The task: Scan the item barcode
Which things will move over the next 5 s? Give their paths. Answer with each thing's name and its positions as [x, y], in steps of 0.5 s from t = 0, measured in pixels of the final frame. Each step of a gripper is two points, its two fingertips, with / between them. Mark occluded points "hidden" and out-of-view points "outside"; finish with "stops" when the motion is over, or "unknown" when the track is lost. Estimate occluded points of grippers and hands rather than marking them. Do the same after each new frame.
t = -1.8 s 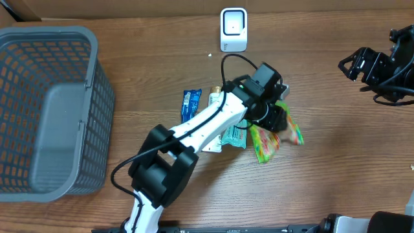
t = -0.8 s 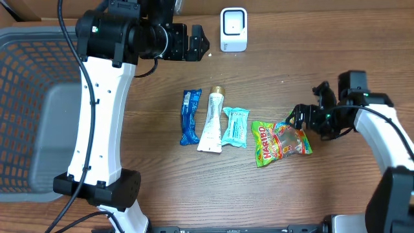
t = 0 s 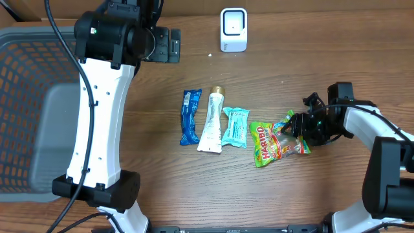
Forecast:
green Haribo candy bag: [278, 140] [277, 134] [309, 116] [297, 124] [294, 127] [293, 130] [293, 132] [293, 133] [292, 134] [273, 134] [274, 111]
robot's left gripper: [133, 46]/[173, 49] [82, 62]/[121, 55] stops
robot's right gripper: [282, 132]/[295, 137] [286, 131]/[286, 131] [325, 106]/[325, 106] [303, 117]/[307, 116] [246, 121]/[265, 119] [285, 100]/[307, 109] [276, 125]/[291, 131] [292, 104]/[321, 111] [287, 128]/[312, 135] [283, 136]/[283, 136] [282, 107]/[282, 107]

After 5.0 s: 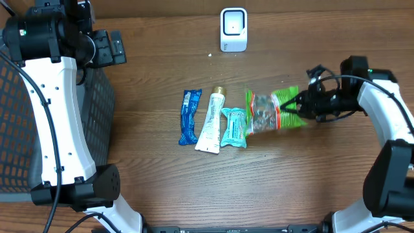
green Haribo candy bag: [274, 111] [269, 67] [266, 47] [248, 23] [232, 5] [229, 1] [233, 1] [208, 17] [183, 33] [251, 63] [342, 97]
robot's right gripper: [282, 107]/[282, 107] [284, 66]/[284, 66] [276, 55]/[276, 55] [242, 21]/[242, 21] [234, 8]/[234, 8] [233, 2]/[233, 2] outside outside [208, 24]/[208, 24] [254, 77]/[254, 77] [354, 92]/[354, 92]

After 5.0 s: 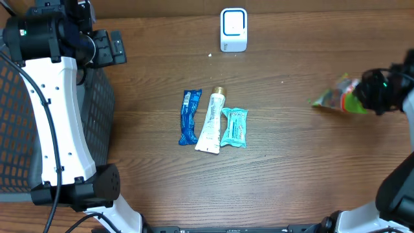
green Haribo candy bag: [342, 97] [350, 106] [353, 110] stops
teal wipes packet: [234, 127] [234, 127] [234, 127] [234, 127] [236, 127] [232, 123] [237, 125] [250, 126] [253, 126] [265, 125] [268, 125]
robot's right gripper: [354, 92]/[354, 92] [352, 90]/[365, 114] [292, 78]/[313, 93] [225, 113]/[248, 114] [234, 124]/[242, 124] [228, 122]/[228, 122] [237, 128]/[237, 128] [269, 113]/[276, 116] [247, 108]/[247, 108] [246, 122]/[247, 122] [274, 91]/[284, 92]

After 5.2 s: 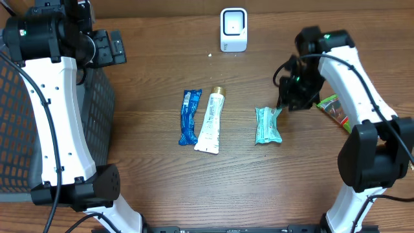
teal wipes packet: [268, 125] [268, 123] [272, 117] [273, 118] [268, 120] [264, 118] [260, 102] [251, 79] [239, 50] [235, 23] [245, 16]
robot's right gripper: [278, 109]/[288, 110] [243, 134]/[252, 134] [287, 130]/[296, 131] [284, 109]/[300, 111] [272, 115]/[284, 118] [272, 122]/[274, 123] [272, 94]/[274, 94] [263, 81]/[264, 81] [246, 67]/[247, 67] [251, 14]/[251, 14] [253, 19]/[253, 18]

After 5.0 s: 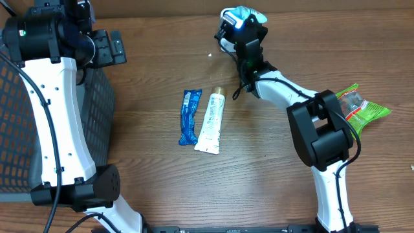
teal wipes packet: [245, 16] [245, 14] [245, 13] [245, 12] [266, 32] [293, 56] [320, 80] [326, 84] stops
robot's right gripper: [253, 19]/[253, 18] [251, 16]/[251, 16] [251, 15]/[251, 15] [251, 15]/[251, 15] [247, 25]/[247, 24] [258, 76]/[258, 76] [324, 88]/[324, 88] [303, 66]/[321, 85] [223, 101]/[246, 108] [210, 112]/[225, 116] [218, 114]/[219, 114]

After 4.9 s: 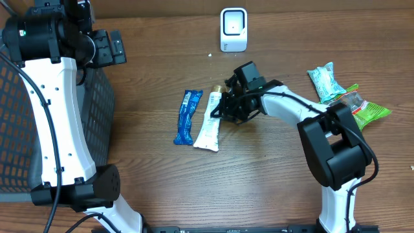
white tube with gold cap: [211, 120] [223, 102] [233, 84] [248, 57] [245, 34] [242, 13] [242, 1] [250, 14] [246, 12] [225, 30] [204, 62]
robot's right gripper: [214, 116]/[214, 116] [224, 94]/[224, 94] [232, 85]/[233, 85] [255, 40]/[256, 40] [249, 13]/[249, 13] [245, 17]/[245, 17] [244, 1]/[245, 1] [252, 16]/[252, 16] [249, 10]/[250, 9] [204, 41]/[205, 41] [257, 77]/[258, 76]

